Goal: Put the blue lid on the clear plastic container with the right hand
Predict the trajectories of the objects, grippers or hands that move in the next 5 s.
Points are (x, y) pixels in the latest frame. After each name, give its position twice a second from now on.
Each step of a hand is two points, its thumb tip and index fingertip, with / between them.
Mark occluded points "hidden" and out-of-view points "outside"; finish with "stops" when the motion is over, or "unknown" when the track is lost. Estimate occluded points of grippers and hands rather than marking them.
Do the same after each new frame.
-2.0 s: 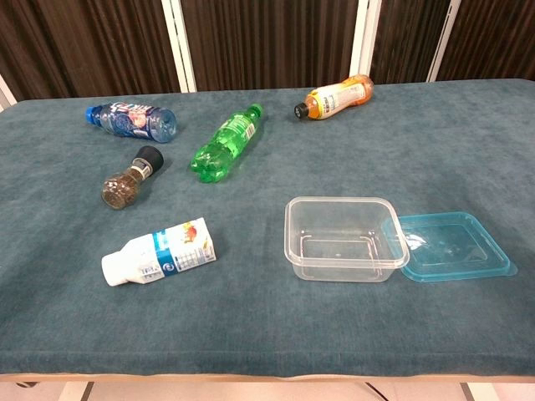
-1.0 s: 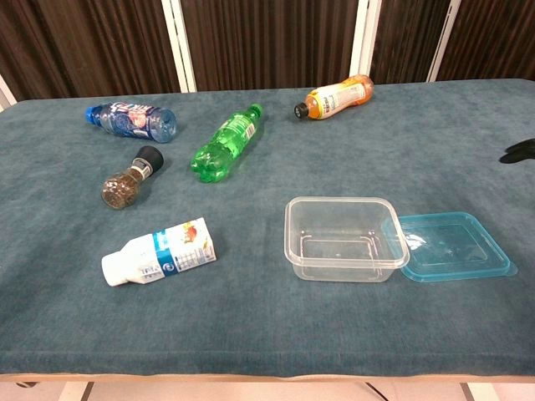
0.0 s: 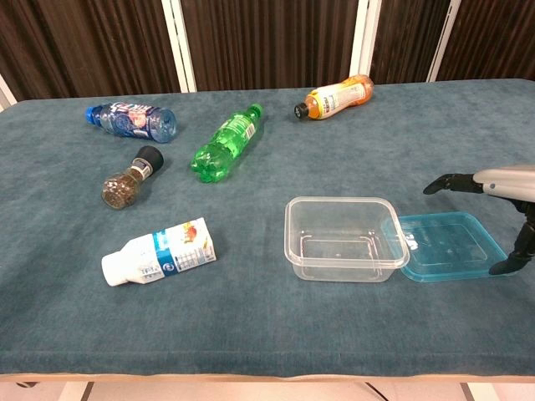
blue plastic lid: (447, 246) (447, 246) (446, 245) (453, 237) (458, 205) (417, 196) (349, 212) (328, 226) (331, 230) (334, 228) (334, 226)
five-fingered robot hand: (491, 272)/(424, 192) (476, 283)/(412, 204) (467, 284)/(406, 205) (467, 275)/(413, 202) (473, 249)/(422, 166) (431, 243)/(385, 153) (360, 259)/(321, 170) (334, 270)/(301, 185) (337, 273)/(302, 181) (344, 273)/(307, 177) (348, 268)/(309, 179)

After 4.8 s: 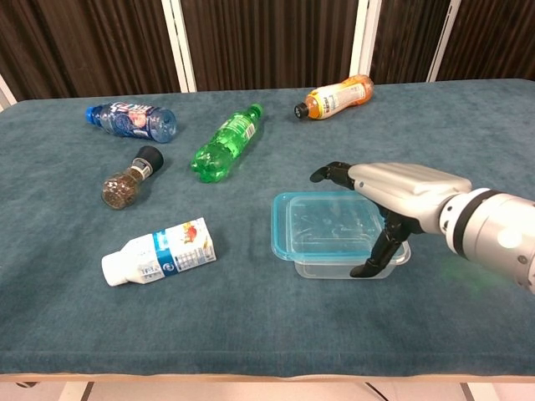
blue plastic lid: (334, 226) (334, 226) (335, 227) (336, 229) (339, 224) (344, 224) (349, 227) stops
five-fingered robot hand: (351, 274)/(311, 180) (344, 258)/(305, 177) (338, 247)/(302, 179) (341, 249)/(310, 195) (343, 237)/(317, 203) (350, 230)/(324, 206) (356, 230)/(328, 208) (357, 242)/(323, 201) (362, 275)/(317, 211) (369, 308)/(315, 243) (362, 313)/(309, 250)

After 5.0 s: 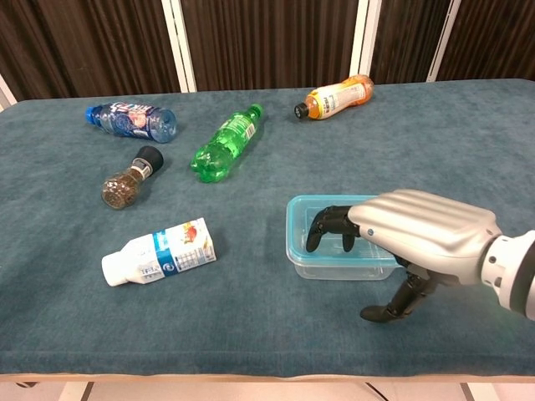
five-fingered robot hand: (362, 313)/(309, 250) (362, 313)/(310, 250) (363, 312)/(313, 250) (365, 310)/(316, 248) (374, 304)/(325, 242) (371, 292)/(321, 227) (345, 307)/(291, 239) (333, 316)/(279, 249) (332, 319)/(278, 253) (339, 316)/(286, 251) (355, 294)/(303, 226)

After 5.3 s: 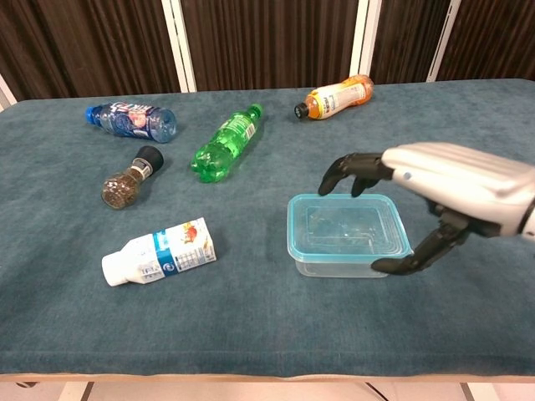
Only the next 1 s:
five-fingered robot hand: (373, 266)/(322, 194) (516, 217)/(461, 109) outside

